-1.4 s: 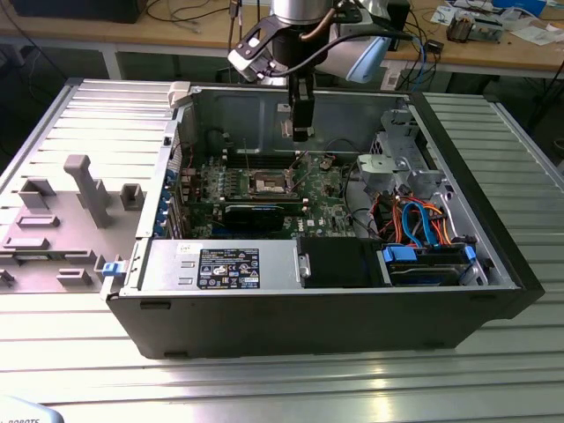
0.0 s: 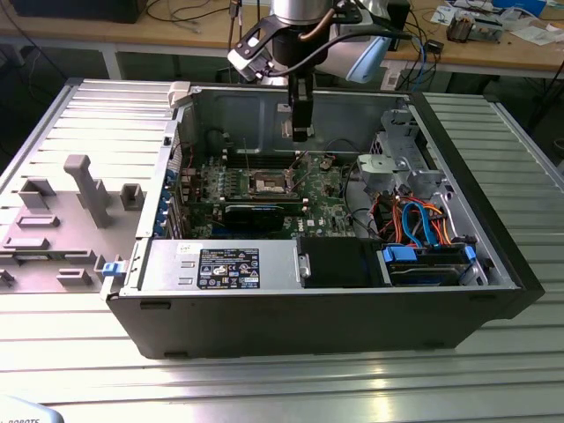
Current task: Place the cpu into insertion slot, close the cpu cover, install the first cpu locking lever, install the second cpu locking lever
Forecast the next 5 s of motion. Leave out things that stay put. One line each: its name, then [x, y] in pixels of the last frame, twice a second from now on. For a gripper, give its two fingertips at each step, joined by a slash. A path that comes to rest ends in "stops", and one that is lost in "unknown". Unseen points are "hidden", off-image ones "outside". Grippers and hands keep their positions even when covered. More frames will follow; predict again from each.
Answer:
silver CPU chip: [298, 130] [298, 130] [298, 130] [298, 130] [296, 131] [289, 136] [287, 137] [287, 137] [287, 137] [283, 139] [280, 140]
gripper: [299, 141]/[297, 124] [298, 141]/[298, 124] [298, 141]/[298, 124] [298, 141]/[298, 124] [294, 142]/[295, 125] [289, 145]/[289, 128] [288, 148]/[287, 131] [288, 148]/[287, 131] [288, 148]/[287, 131] [284, 149]/[283, 132] [280, 151]/[280, 133]

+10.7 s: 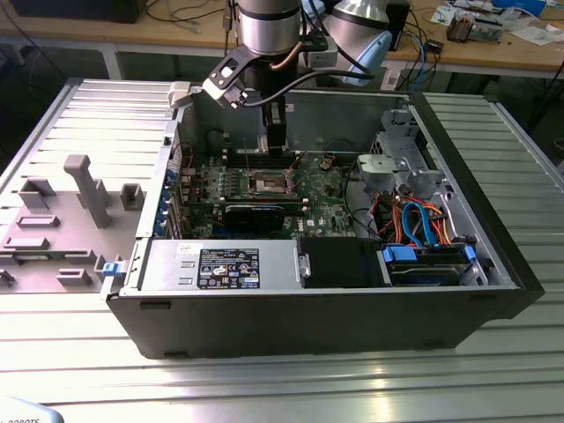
silver CPU chip: [273, 144] [273, 144] [273, 145] [272, 145] [272, 146] [272, 148] [272, 155] [272, 162] [271, 169] [271, 172] [271, 175]
gripper: [275, 156]/[272, 138] [275, 156]/[272, 138] [274, 157]/[272, 139] [274, 158]/[272, 140] [274, 158]/[272, 140] [274, 160]/[272, 143] [274, 167]/[272, 150] [273, 174]/[271, 156] [273, 179]/[271, 162] [272, 184]/[271, 166] [272, 185]/[270, 168]

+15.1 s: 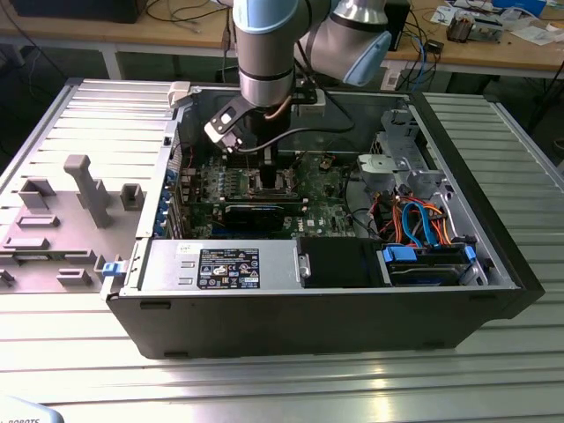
gripper: [268, 187]/[268, 168] [270, 180]/[269, 175] [270, 177]/[270, 177] stops

